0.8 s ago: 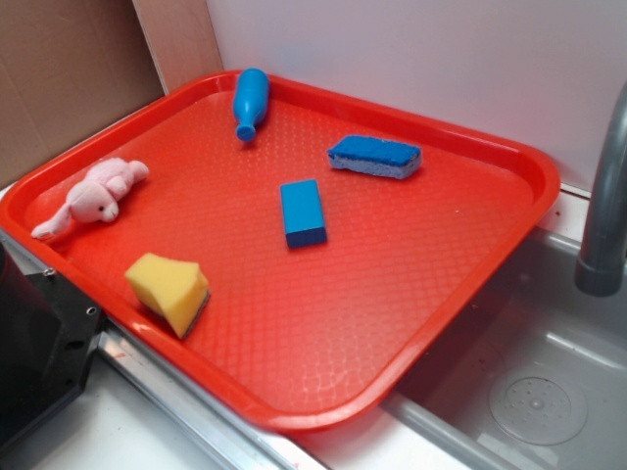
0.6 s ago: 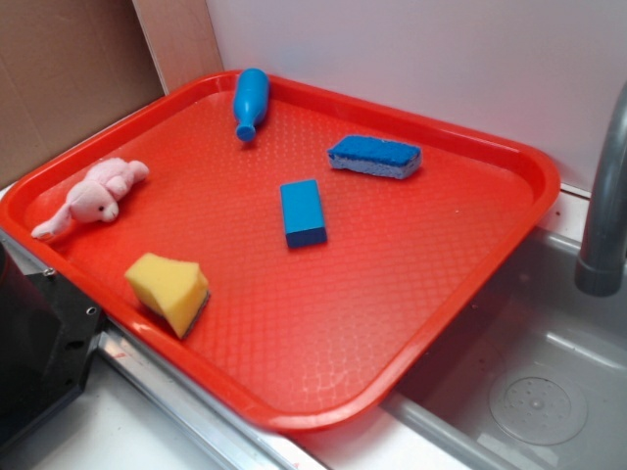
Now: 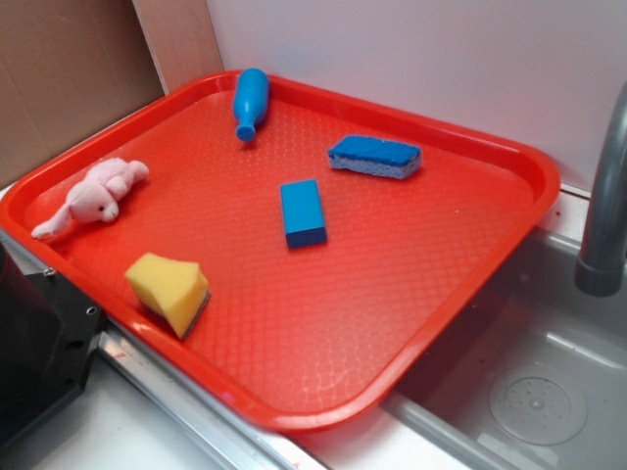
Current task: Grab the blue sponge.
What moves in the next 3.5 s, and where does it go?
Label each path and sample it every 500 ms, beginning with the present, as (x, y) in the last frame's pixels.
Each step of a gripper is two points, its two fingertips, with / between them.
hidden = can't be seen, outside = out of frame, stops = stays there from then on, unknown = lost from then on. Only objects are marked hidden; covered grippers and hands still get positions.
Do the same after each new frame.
blue sponge: (374, 157) (374, 157) (374, 157) (374, 157) (374, 157) (366, 147) (352, 132) (339, 117)
robot's right gripper: outside outside/(158, 7) (269, 13)/(274, 51) (342, 76)/(346, 114) (359, 111)/(361, 151) (361, 141)/(361, 181) (366, 154)/(366, 183) (340, 147)/(343, 173)

